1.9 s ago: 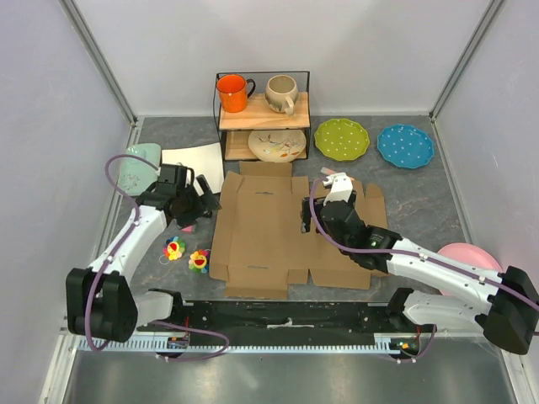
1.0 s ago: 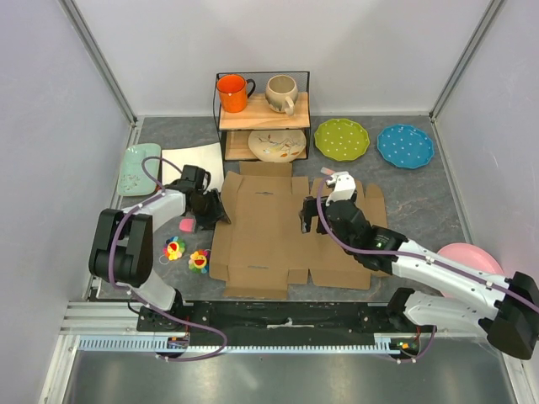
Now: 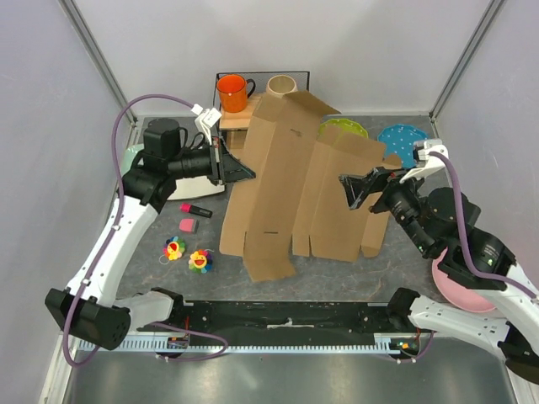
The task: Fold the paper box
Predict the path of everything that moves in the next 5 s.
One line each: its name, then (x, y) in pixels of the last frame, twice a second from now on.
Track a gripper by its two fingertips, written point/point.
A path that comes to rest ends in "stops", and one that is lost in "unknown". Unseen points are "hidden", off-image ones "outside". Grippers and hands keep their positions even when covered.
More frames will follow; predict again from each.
brown cardboard box blank: (302, 187) (291, 179) (332, 198) (330, 208) (317, 215) (304, 221) (298, 223) (299, 223) (301, 222) (303, 221) (322, 215)
robot's left gripper: (255, 174)/(255, 174) (255, 171)/(255, 171) (308, 191)/(308, 191) (309, 188)/(309, 188) (281, 182)/(284, 181) (230, 209)/(251, 200) (226, 280)/(249, 265) (215, 284)/(239, 272) (225, 274)/(243, 261) (246, 258)/(248, 255) (264, 226)/(264, 226)
robot's right gripper: (342, 174)/(373, 169) (363, 175)/(392, 163) (354, 186)/(383, 172) (369, 185)/(397, 170) (364, 191)/(392, 176) (348, 201)/(377, 187) (335, 205)/(363, 192) (332, 209)/(360, 196) (325, 211)/(353, 198) (323, 213)/(351, 200) (335, 195)/(364, 182)

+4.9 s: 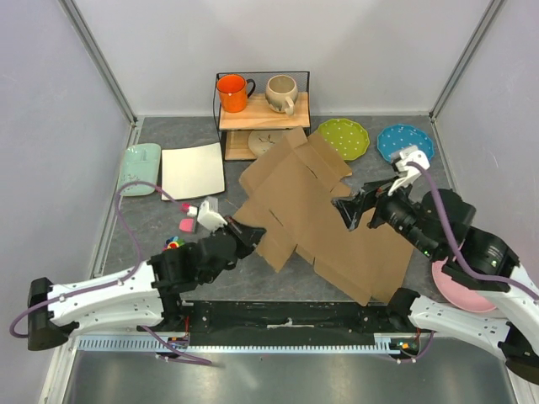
brown cardboard box blank: (323, 219) (308, 183) (313, 172) (327, 193) (330, 225) (312, 226) (287, 252) (280, 262) (280, 263) (282, 262) (285, 260)
robot's left gripper: (264, 229)/(264, 229) (270, 194)/(270, 194) (272, 180)/(272, 180) (273, 192)/(273, 192) (274, 189)/(274, 189) (249, 182)/(249, 182) (244, 194)/(244, 195) (223, 167)/(239, 172) (249, 232)/(262, 233) (262, 239)/(274, 239) (270, 238)/(281, 237)
robot's right gripper: (334, 197)/(363, 183) (348, 184)/(378, 170) (367, 182)/(396, 165) (366, 183)/(397, 169) (361, 194)/(393, 181) (341, 215)/(370, 204) (333, 221)/(361, 210) (325, 221)/(353, 211) (301, 196)/(328, 190) (295, 180)/(319, 173) (304, 187)/(325, 180)

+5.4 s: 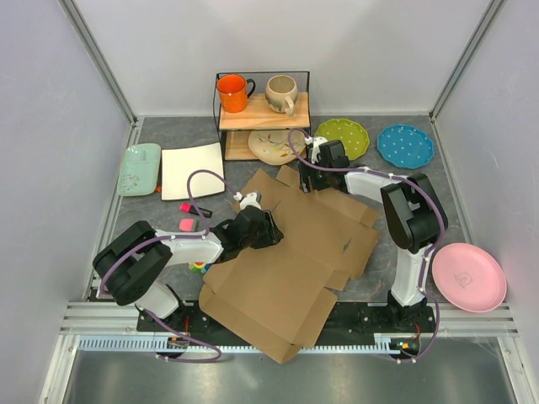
brown cardboard box blank: (288, 259) (287, 260) (287, 260) (284, 259) (271, 256) (270, 255) (292, 269) (303, 269) stops
rainbow flower toy: (200, 262) (199, 262) (198, 262) (198, 262) hidden hidden hidden hidden (183, 241) stops
robot's left gripper: (271, 237)/(281, 235) (272, 237)/(282, 235) (272, 237)/(282, 235) (272, 238)/(281, 235) (268, 239)/(279, 235) (246, 226)/(263, 226) (235, 216)/(256, 218) (240, 212)/(259, 215) (254, 229)/(269, 231) (262, 226)/(276, 227) (280, 232)/(285, 233)
robot's right gripper: (301, 187)/(318, 182) (308, 185)/(314, 183) (303, 189)/(315, 184) (310, 199)/(320, 195) (316, 202)/(316, 202) (308, 193)/(308, 193) (314, 192)/(314, 192) (315, 198)/(315, 198) stops

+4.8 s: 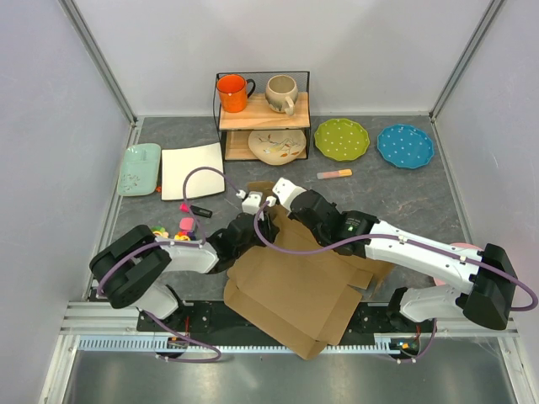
brown cardboard box blank: (303, 270) (303, 270) (303, 270) (302, 273) (302, 275) (297, 278) (292, 287) (296, 288) (303, 273) stops
robot's left gripper: (273, 227)/(278, 228) (278, 233)/(293, 240) (237, 204)/(259, 207) (234, 199)/(255, 203) (253, 199)/(260, 201) (260, 205)/(262, 206) (264, 208)/(267, 209) (265, 225)/(270, 227) (268, 221)/(274, 223) (266, 220)/(276, 223) (246, 211)/(260, 214)

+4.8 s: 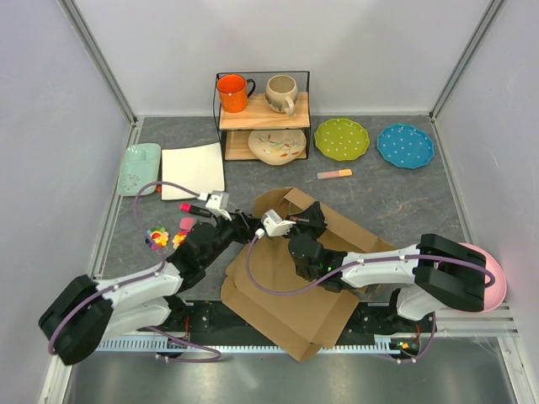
robot's left gripper: (253, 215)/(266, 217) (226, 209)/(241, 206) (231, 213)/(247, 209) (238, 199)/(252, 196) (249, 195)/(265, 199) (262, 204)/(263, 204) (260, 204)/(262, 204) (268, 212)/(268, 212) (272, 219)/(273, 219) (263, 220)/(264, 220) (261, 206)/(261, 206)
robot's right gripper: (315, 201)/(315, 201) (313, 203)/(313, 203) (312, 204)/(312, 204) (311, 205)/(311, 205) (311, 205)/(311, 205) (311, 206)/(311, 206) (310, 207)/(310, 207) (309, 203)/(309, 203) (313, 205)/(313, 205) (309, 206)/(309, 206) (305, 194)/(305, 194)

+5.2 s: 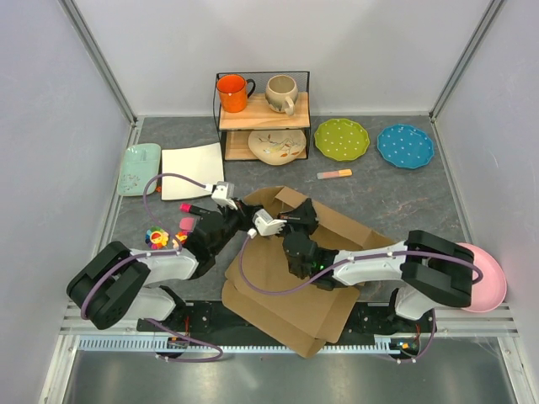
brown cardboard box blank: (302, 268) (309, 270) (311, 265) (313, 261) (313, 260) (312, 261) (312, 263) (313, 265) stops
robot's left gripper: (260, 204)/(260, 204) (258, 204)/(258, 204) (256, 203)/(256, 203) (256, 203)/(256, 203) (246, 199)/(256, 201) (217, 196)/(231, 193) (244, 198)/(255, 197) (264, 200)/(274, 203) (269, 212)/(279, 217) (277, 208)/(287, 215) (281, 205)/(281, 205)
robot's right gripper: (308, 197)/(308, 197) (313, 203)/(316, 200) (316, 200)/(320, 195) (321, 201)/(321, 201) (322, 202)/(322, 202) (322, 203)/(322, 203) (322, 205)/(322, 205) stops

